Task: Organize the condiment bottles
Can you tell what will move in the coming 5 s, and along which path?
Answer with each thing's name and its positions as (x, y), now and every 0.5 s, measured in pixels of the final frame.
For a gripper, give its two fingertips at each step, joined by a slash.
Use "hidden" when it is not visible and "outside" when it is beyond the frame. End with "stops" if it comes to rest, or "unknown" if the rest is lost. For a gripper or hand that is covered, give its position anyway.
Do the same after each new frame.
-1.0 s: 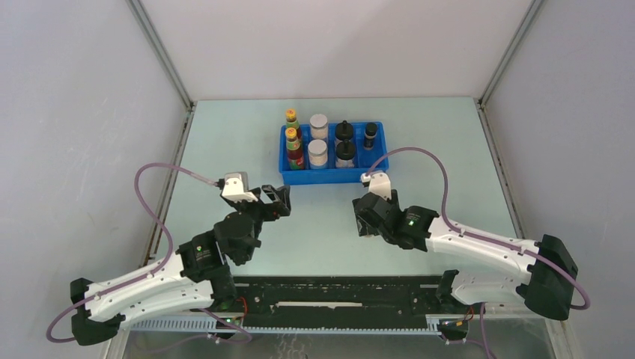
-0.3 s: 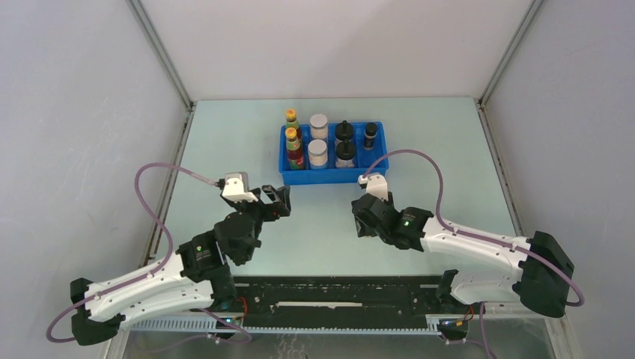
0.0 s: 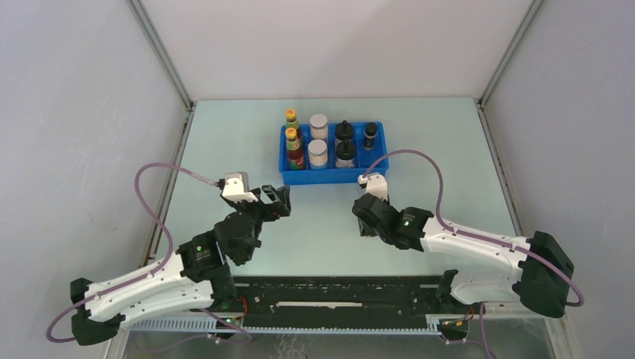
small black-capped spice bottle: hidden hidden (363, 191) (366, 163) (366, 147) (370, 150) stops
robot's right gripper: (362, 222)/(376, 218) (363, 221)/(376, 218) (361, 195)/(375, 193) (366, 158)/(380, 157) (365, 137)/(378, 136) (370, 141)/(382, 141) (368, 142)/(380, 142) stops

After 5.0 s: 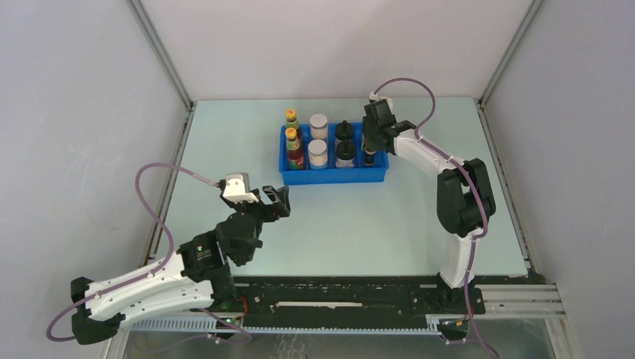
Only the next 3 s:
robot's left gripper: (259, 189)/(287, 186) (259, 189)/(286, 186) (258, 190)/(285, 187) (258, 191)/(285, 188) (240, 163)/(272, 160) (206, 132)/(240, 125) (201, 126)/(228, 118)
robot's right gripper: (367, 145)/(379, 145) (365, 148)/(380, 148) (365, 150)/(381, 150) (362, 139)/(384, 139) (377, 126)/(402, 127) (413, 126)/(442, 130) (427, 113)/(457, 119)

